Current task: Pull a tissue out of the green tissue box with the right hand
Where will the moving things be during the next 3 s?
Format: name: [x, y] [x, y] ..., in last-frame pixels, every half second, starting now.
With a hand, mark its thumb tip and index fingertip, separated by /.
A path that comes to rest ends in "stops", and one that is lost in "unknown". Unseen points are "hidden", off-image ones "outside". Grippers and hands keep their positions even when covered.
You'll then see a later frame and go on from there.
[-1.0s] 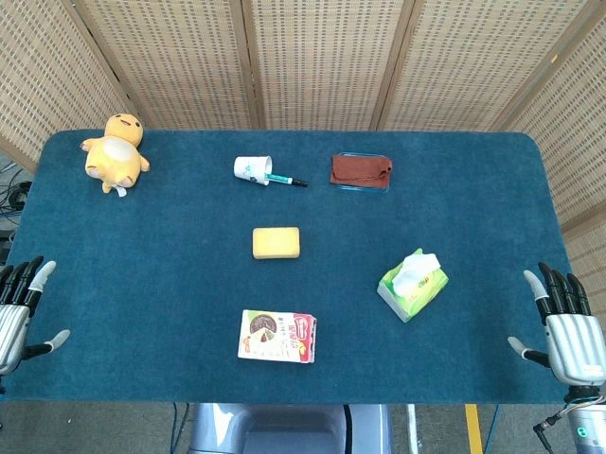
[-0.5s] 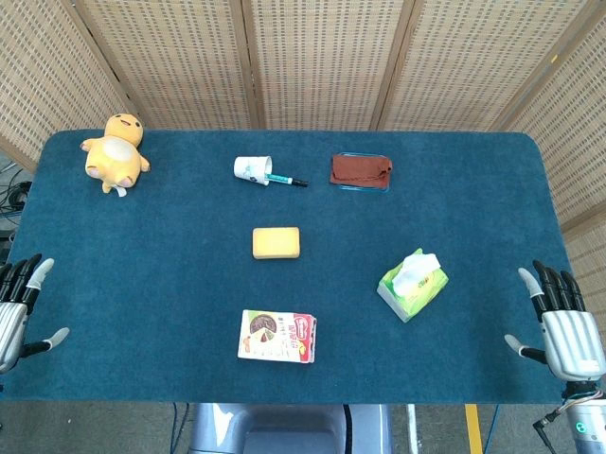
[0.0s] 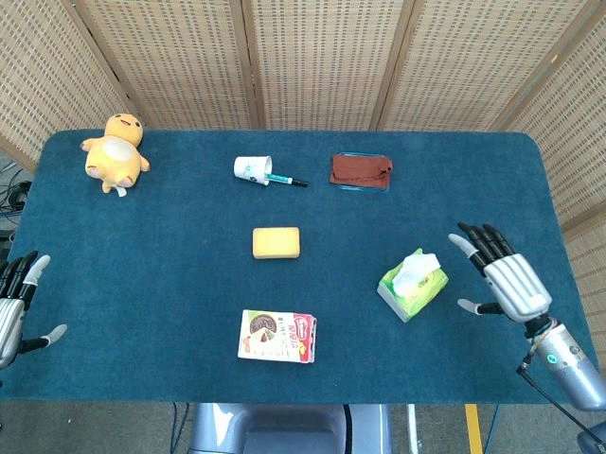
white tissue: [415, 272] [415, 272] [409, 272] [388, 253] [350, 213] [312, 239] [315, 244]
left robot hand: [65, 326]/[48, 256] [64, 323]/[45, 253] [62, 320]/[43, 250] [61, 318]/[41, 248] [59, 315]/[37, 245] stops
right robot hand: [459, 302]/[450, 236] [419, 291]/[394, 247] [401, 272]/[392, 258] [382, 247]/[376, 235] [344, 201]/[338, 189] [306, 236]/[300, 226] [313, 275]/[278, 219]

